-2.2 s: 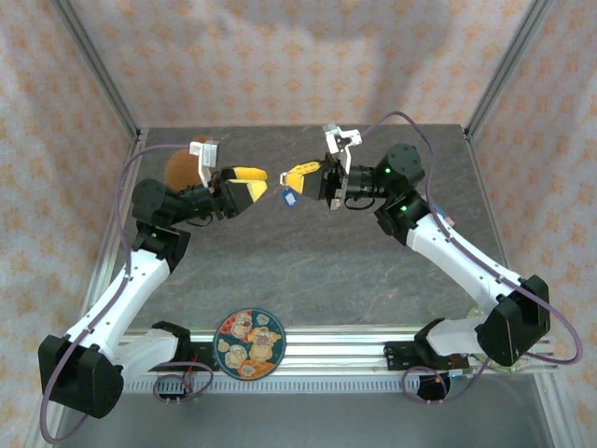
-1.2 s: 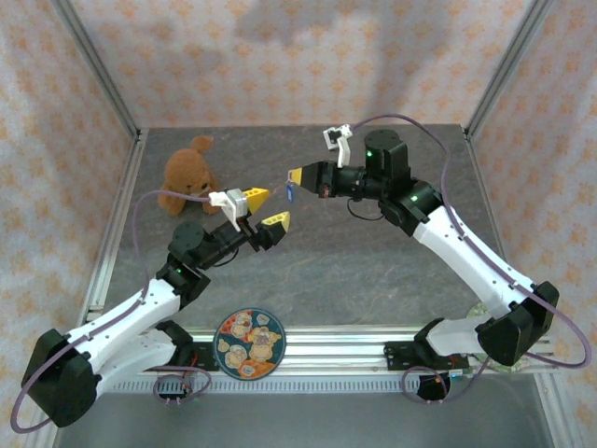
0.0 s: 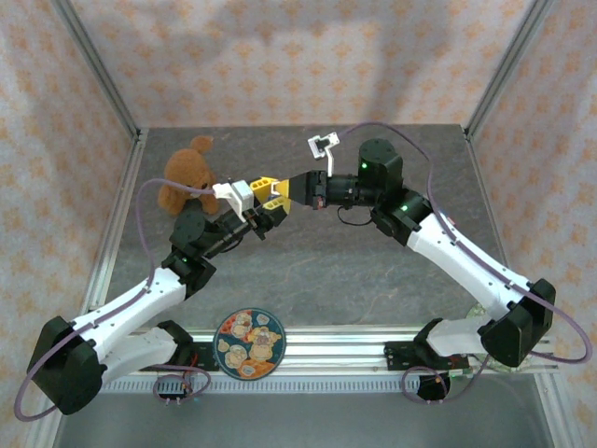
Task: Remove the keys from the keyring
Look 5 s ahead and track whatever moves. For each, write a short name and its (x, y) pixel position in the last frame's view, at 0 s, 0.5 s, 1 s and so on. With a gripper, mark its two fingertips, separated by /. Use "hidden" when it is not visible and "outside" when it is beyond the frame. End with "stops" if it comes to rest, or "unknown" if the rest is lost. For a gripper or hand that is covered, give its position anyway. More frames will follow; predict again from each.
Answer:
keyring with blue tag: (274, 192) (278, 194) (289, 200) (296, 210) (294, 215) (289, 220) (283, 224) (276, 226) (266, 225) (258, 222) (260, 215)
robot's left gripper: (279, 181)/(289, 194) (280, 189)/(281, 190) (293, 202)/(293, 203) (299, 210)/(299, 210) (298, 214)/(298, 214) (297, 219)/(297, 219) (292, 226)/(292, 226) (283, 225)/(284, 226) (275, 234)/(276, 235) (269, 233)/(269, 233) (259, 209)/(271, 223)
robot's right gripper: (278, 188)/(278, 188) (280, 188)/(280, 188) (296, 203)/(296, 203) (302, 213)/(302, 212) (297, 218)/(297, 218) (294, 223)/(294, 223) (286, 228)/(286, 228) (273, 227)/(273, 227) (264, 234)/(264, 234) (251, 228)/(251, 228) (255, 216)/(255, 216)

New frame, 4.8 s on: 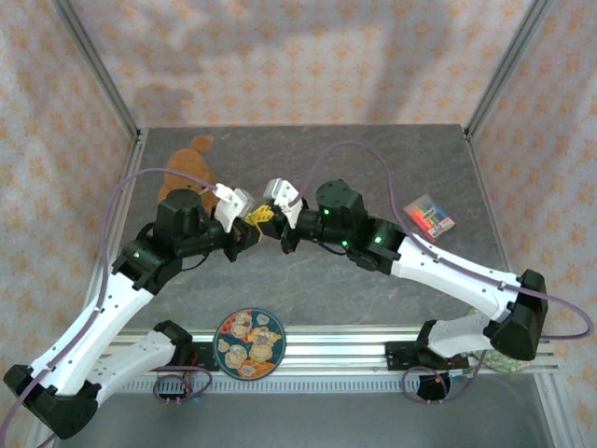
keyring with blue tag: (255, 219) (267, 209) (281, 196) (276, 207) (272, 189) (267, 189) (264, 187) (262, 186) (261, 185) (260, 184) (254, 184)
robot's left gripper: (264, 223)/(266, 226) (247, 199)/(267, 222) (231, 190)/(255, 205) (249, 177)/(260, 190) (238, 178)/(250, 188) (250, 182)/(261, 191) (258, 183)/(267, 191) (263, 185)/(269, 190) (268, 187)/(269, 188) (267, 186)/(267, 186) (262, 185)/(262, 185)
robot's right gripper: (252, 220)/(252, 220) (267, 205)/(267, 205) (281, 190)/(281, 190) (278, 193)/(278, 193) (277, 175)/(277, 175) (270, 177)/(270, 177) (266, 178)/(266, 178) (265, 179)/(266, 179) (265, 179)/(265, 179) (263, 177)/(263, 177) (257, 181)/(257, 181)

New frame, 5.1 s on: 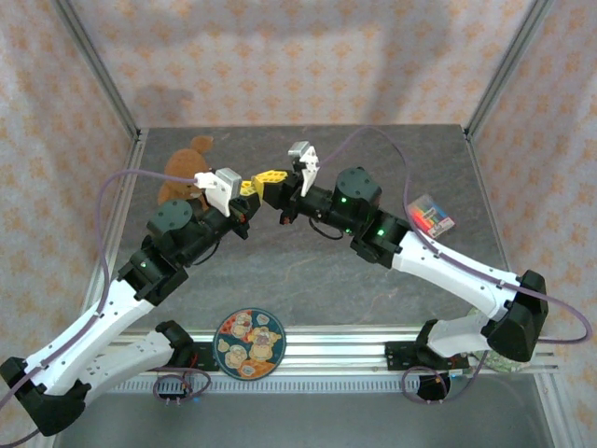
keyring with blue tag: (253, 184) (249, 182) (246, 181) (277, 166) (280, 167) (274, 172) (269, 177) (269, 178) (269, 180) (267, 182) (263, 186)
robot's left gripper: (261, 185)/(261, 185) (257, 182)/(257, 183) (247, 180)/(253, 183) (237, 184)/(259, 197) (228, 168)/(252, 178) (258, 161)/(259, 167) (269, 163)/(261, 172) (272, 168)/(266, 175) (272, 169)/(269, 173) stops
robot's right gripper: (256, 180)/(256, 180) (252, 180)/(252, 180) (248, 178)/(248, 178) (280, 157)/(280, 156) (291, 154)/(291, 154) (282, 162)/(282, 162) (271, 164)/(271, 164) stops

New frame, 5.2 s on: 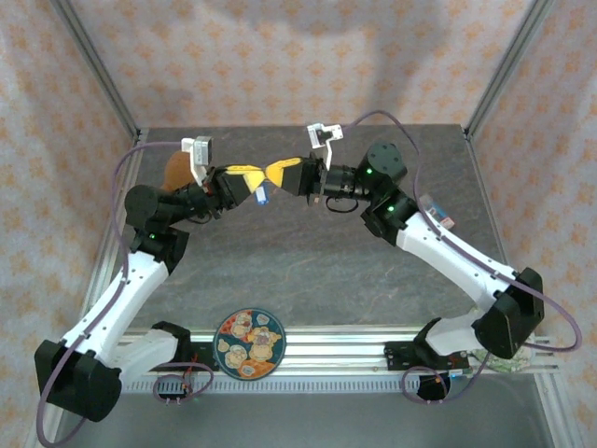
keyring with blue tag: (262, 188) (267, 186) (272, 184) (277, 183) (284, 190) (285, 188) (278, 190) (275, 195) (274, 194) (272, 189) (274, 185)
robot's left gripper: (262, 171)/(262, 173) (259, 172)/(259, 172) (255, 169)/(255, 169) (250, 168)/(251, 172) (246, 173)/(251, 181) (256, 181)/(266, 200) (259, 181)/(275, 205) (267, 182)/(287, 210) (271, 171)/(294, 197) (275, 172)/(286, 184) (278, 181)/(279, 182)
robot's right gripper: (267, 173)/(267, 173) (267, 174)/(267, 174) (270, 184)/(270, 184) (281, 178)/(281, 178) (286, 176)/(286, 176) (286, 176)/(286, 176) (283, 180)/(283, 180) (278, 181)/(278, 181) stops

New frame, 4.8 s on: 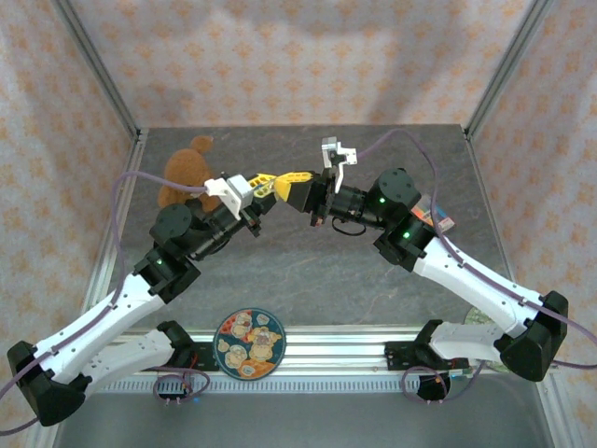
keyring with blue tag: (271, 186) (277, 185) (274, 181) (270, 189) (266, 190) (266, 189) (266, 187) (271, 193) (277, 203) (283, 213) (286, 222)
robot's left gripper: (277, 178)/(279, 179) (271, 177)/(288, 198) (264, 189)/(287, 213) (260, 186)/(285, 208) (263, 181)/(285, 199) (266, 179)/(280, 191) (267, 184)/(270, 187) (272, 193)/(273, 193) (285, 209)/(286, 210) (290, 215)/(290, 215) (289, 219)/(290, 220)
robot's right gripper: (276, 183)/(276, 183) (282, 179)/(282, 179) (278, 174)/(278, 174) (272, 184)/(272, 184) (269, 183)/(269, 183) (269, 180)/(269, 180) (268, 181)/(268, 181) (279, 190)/(279, 190) (293, 212)/(293, 212) (293, 223)/(293, 223) (288, 229)/(288, 229)

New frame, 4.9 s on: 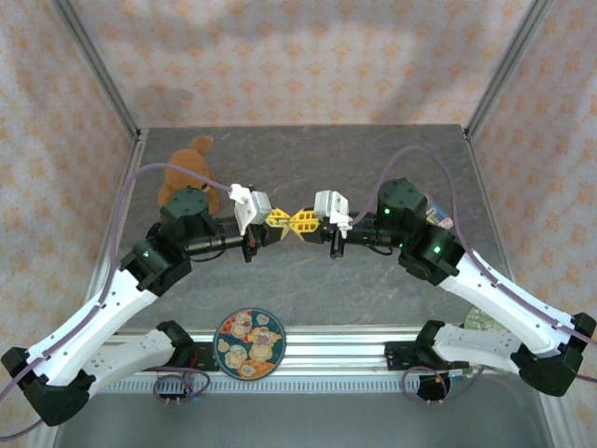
keyring with blue tag: (287, 221) (280, 227) (271, 231) (260, 229) (254, 222) (249, 219) (244, 216) (244, 214) (254, 218) (256, 216) (258, 208)
robot's left gripper: (290, 217)/(290, 218) (285, 226)/(285, 227) (278, 231)/(278, 232) (269, 229)/(270, 230) (264, 223)/(264, 224) (260, 219)/(260, 219) (253, 209)/(257, 213) (244, 198)/(263, 219) (232, 206)/(253, 228) (232, 201)/(254, 224) (244, 189)/(264, 209)
robot's right gripper: (290, 227)/(290, 227) (280, 235)/(280, 235) (271, 239)/(271, 239) (258, 235)/(258, 234) (250, 227)/(250, 227) (240, 219)/(240, 219) (237, 211)/(237, 211) (246, 211)/(246, 211) (256, 204)/(256, 204) stops

